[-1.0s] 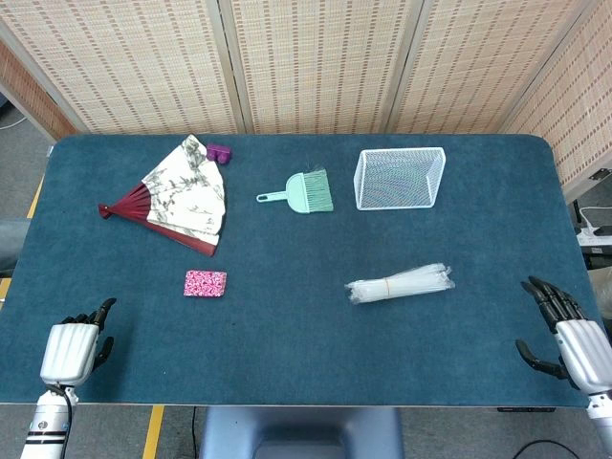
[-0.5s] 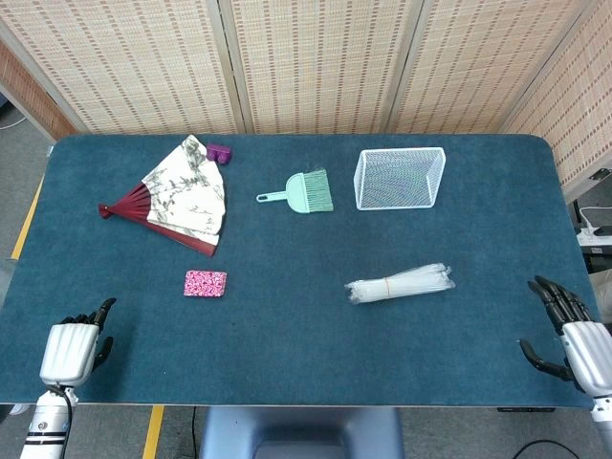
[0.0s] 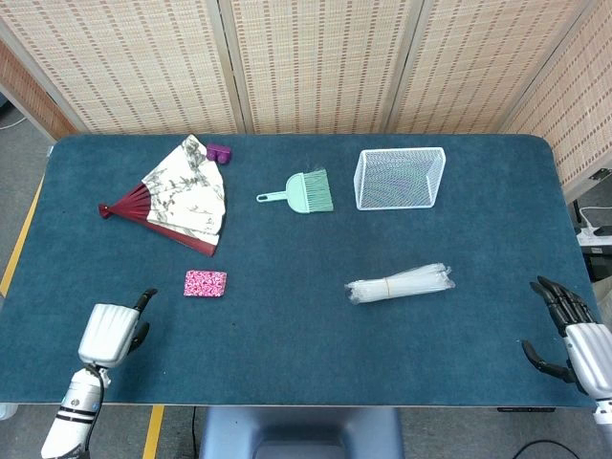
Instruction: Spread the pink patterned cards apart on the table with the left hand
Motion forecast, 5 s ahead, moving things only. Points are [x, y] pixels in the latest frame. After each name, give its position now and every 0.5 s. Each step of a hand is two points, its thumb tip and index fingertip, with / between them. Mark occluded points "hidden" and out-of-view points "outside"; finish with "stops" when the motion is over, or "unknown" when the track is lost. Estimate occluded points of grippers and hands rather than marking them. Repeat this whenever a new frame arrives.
pink patterned card: [206, 283] [206, 283] [206, 283] [206, 283] [206, 283] [206, 284] [204, 284] [164, 286] [136, 294] stops
left hand: [147, 323]/[156, 290] [194, 310]/[202, 274] [208, 299]/[213, 268] [204, 296]/[210, 267] [204, 296]/[209, 266] [203, 296]/[208, 267] [201, 296]/[207, 265] [161, 298]/[166, 267] [134, 306]/[140, 275] [153, 307]/[152, 272] [204, 307]/[206, 272]

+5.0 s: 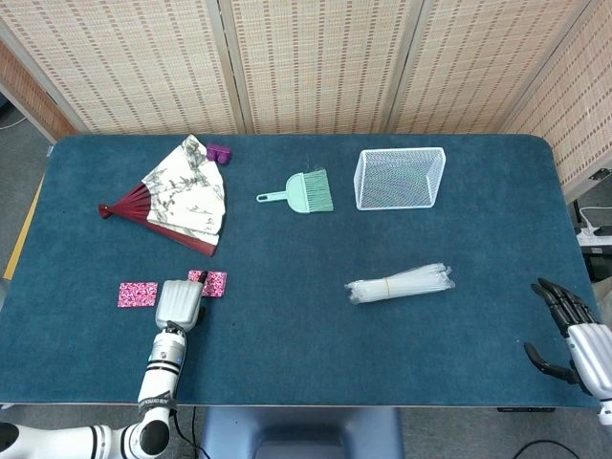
pink patterned card: [207, 283] [207, 283] [207, 283] [207, 283] [207, 282] [207, 282] [207, 282] [206, 283] [164, 302] [136, 320] [127, 327]
left hand: [204, 307]/[206, 272] [203, 298]/[210, 267] [200, 296]/[207, 266] [202, 295]/[209, 266] [205, 294]/[211, 265] [205, 294]/[211, 263] [205, 294]/[211, 264] [202, 294]/[209, 265] [160, 314]/[167, 282] [133, 332]/[139, 301] [127, 336]/[132, 304]

